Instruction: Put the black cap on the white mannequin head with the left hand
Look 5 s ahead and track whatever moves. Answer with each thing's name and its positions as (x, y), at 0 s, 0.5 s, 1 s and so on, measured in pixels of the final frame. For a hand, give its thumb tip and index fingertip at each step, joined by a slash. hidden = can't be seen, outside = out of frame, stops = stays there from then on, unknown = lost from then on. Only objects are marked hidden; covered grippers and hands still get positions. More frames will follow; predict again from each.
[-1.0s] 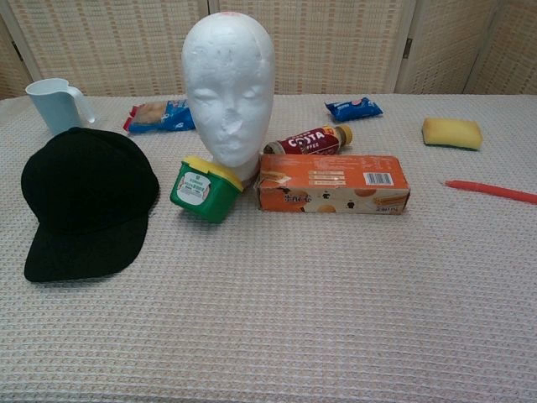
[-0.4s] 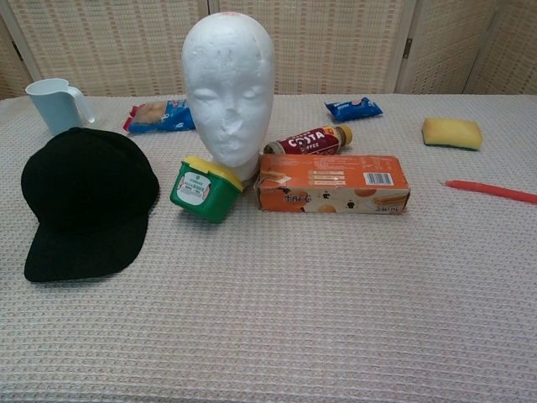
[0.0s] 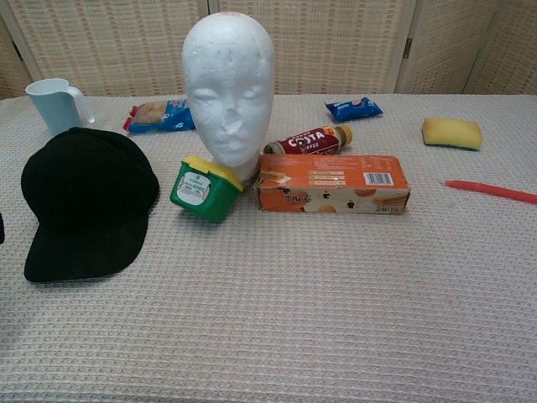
black baseball cap: (88, 204) (88, 204) (88, 204) (88, 204) (91, 198) (93, 179) (86, 137) (91, 81) (133, 23) (208, 3) (234, 20)
five-fingered robot hand: outside (47, 293)/(45, 228) (64, 287)/(69, 239) (72, 285)/(76, 249) (64, 274)/(67, 254) (51, 242)/(55, 226) (31, 175)/(27, 155) (15, 86)/(14, 57) (38, 17)/(35, 0) outside (163, 39)/(166, 19)

